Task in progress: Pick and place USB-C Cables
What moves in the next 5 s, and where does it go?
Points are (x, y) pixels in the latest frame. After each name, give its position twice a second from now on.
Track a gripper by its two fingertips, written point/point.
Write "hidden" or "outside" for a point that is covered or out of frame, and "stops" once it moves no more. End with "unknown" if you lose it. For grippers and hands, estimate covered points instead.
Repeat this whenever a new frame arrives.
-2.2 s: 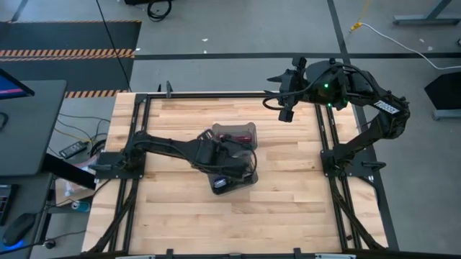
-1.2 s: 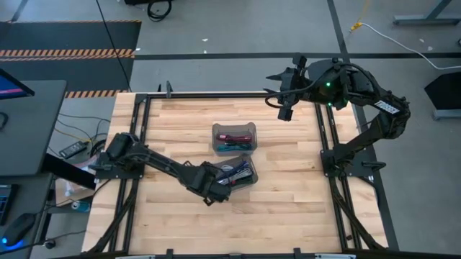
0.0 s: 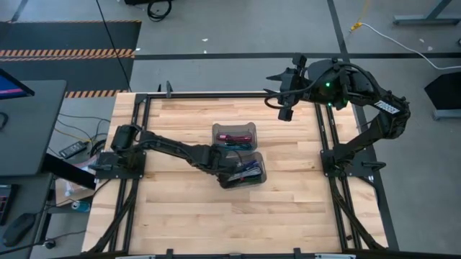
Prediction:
robot's left gripper: (214, 165)/(214, 165) (207, 140)/(207, 140) (186, 130)/(186, 131) (175, 132)/(175, 132) (184, 141)/(184, 141) (183, 139)/(183, 139) (183, 139)/(183, 139) (183, 140)/(183, 141) (183, 140)/(183, 141) (183, 141)/(183, 141) (187, 160)/(187, 161)
robot's right gripper: (264, 89)/(267, 79) (280, 71)/(285, 61) (316, 74)/(320, 64) (333, 98)/(333, 89) (299, 137)/(299, 130) (277, 164)/(278, 159) (271, 168)/(274, 163) (270, 169)/(273, 163) (263, 169)/(266, 164) (260, 168)/(263, 163) (255, 147)/(256, 140)

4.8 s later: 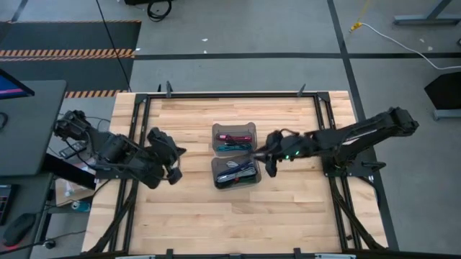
robot's left gripper: (185, 149)/(186, 150) (197, 170)/(197, 170) (201, 175)/(201, 175) (207, 170)/(207, 170) (208, 168)/(209, 168) (208, 158)/(208, 159) (207, 172)/(207, 172) (217, 183)/(217, 183) (214, 172)/(214, 172) (206, 170)/(207, 171) (195, 158)/(195, 158)
robot's right gripper: (253, 158)/(255, 152) (266, 139)/(266, 131) (273, 141)/(273, 132) (280, 136)/(279, 128) (282, 135)/(282, 126) (283, 136)/(283, 127) (285, 135)/(284, 127) (284, 133)/(284, 124) (286, 146)/(286, 139) (284, 171)/(285, 166) (275, 175)/(276, 170)

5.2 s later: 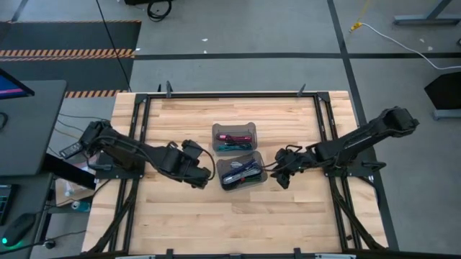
gray bin with blue, white and dark cables: (242, 170) (233, 171) (229, 172) (229, 173) (231, 174) (234, 175) (234, 175) (237, 175) stops
robot's left gripper: (194, 158)/(194, 158) (193, 161)/(194, 162) (179, 161)/(179, 161) (182, 165)/(182, 165) (202, 160)/(202, 160) (213, 159)/(213, 159) (205, 172)/(205, 172) (209, 179)/(210, 179) (213, 179)/(213, 179) (212, 180)/(212, 180) (209, 182)/(209, 182)
robot's right gripper: (271, 175)/(273, 170) (257, 178)/(259, 173) (252, 173)/(253, 167) (269, 153)/(267, 145) (278, 151)/(275, 143) (278, 151)/(276, 142) (281, 166)/(281, 160) (277, 172)/(277, 166) (282, 174)/(283, 169) (280, 189)/(282, 184) (264, 187)/(266, 183)

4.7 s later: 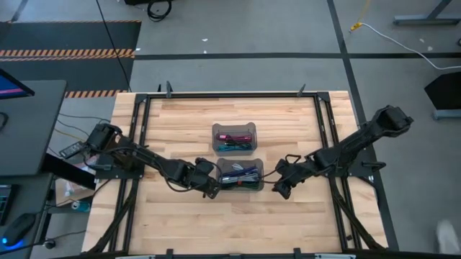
robot's left gripper: (210, 181)/(211, 181) (209, 182)/(209, 183) (209, 182)/(209, 182) (205, 164)/(205, 164) (187, 141)/(187, 141) (185, 146)/(185, 146) (186, 154)/(186, 154) (186, 158)/(186, 158) (185, 158)/(185, 158) (179, 183)/(178, 184) (184, 167)/(184, 169)
robot's right gripper: (273, 190)/(275, 186) (262, 184)/(264, 180) (260, 182)/(261, 178) (271, 170)/(268, 164) (313, 157)/(306, 150) (337, 153)/(331, 145) (323, 162)/(317, 154) (311, 168)/(306, 160) (307, 163)/(302, 156) (304, 155)/(301, 148) (313, 155)/(309, 146)

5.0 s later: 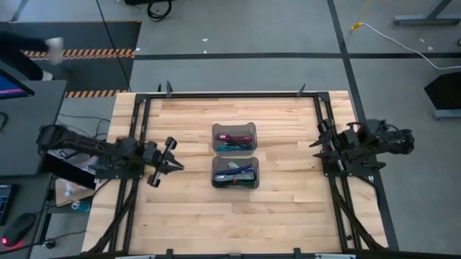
robot's left gripper: (184, 168)/(183, 170) (184, 165)/(183, 167) (182, 164)/(181, 166) (178, 158)/(177, 160) (175, 151)/(174, 153) (178, 144)/(177, 146) (177, 144)/(176, 145) (177, 137)/(176, 139) (177, 130)/(176, 131) stops
robot's right gripper: (313, 155)/(309, 146) (302, 157)/(300, 149) (302, 158)/(300, 150) (302, 156)/(300, 148) (300, 147)/(299, 138) (299, 142)/(299, 134) (301, 143)/(300, 135) (303, 140)/(301, 134) (302, 138)/(301, 134) (302, 134)/(302, 134) (302, 134)/(302, 134)

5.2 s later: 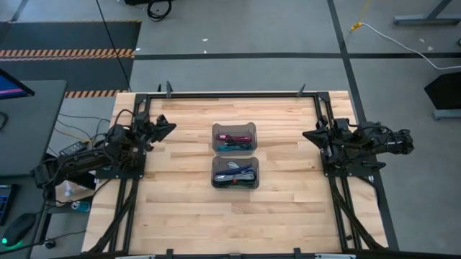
robot's left gripper: (177, 125)/(176, 126) (181, 130)/(181, 131) (186, 140)/(186, 140) (177, 148)/(177, 148) (169, 149)/(169, 149) (169, 156)/(169, 156) (170, 148)/(170, 149) (173, 141)/(173, 141) (178, 143)/(178, 144) stops
robot's right gripper: (302, 134)/(302, 133) (302, 134)/(302, 134) (304, 133)/(304, 132) (302, 141)/(302, 141) (303, 141)/(303, 140) (305, 143)/(305, 143) (301, 142)/(301, 142) (299, 140)/(299, 140) (298, 141)/(298, 140) (294, 145)/(294, 144) (293, 144)/(293, 143)

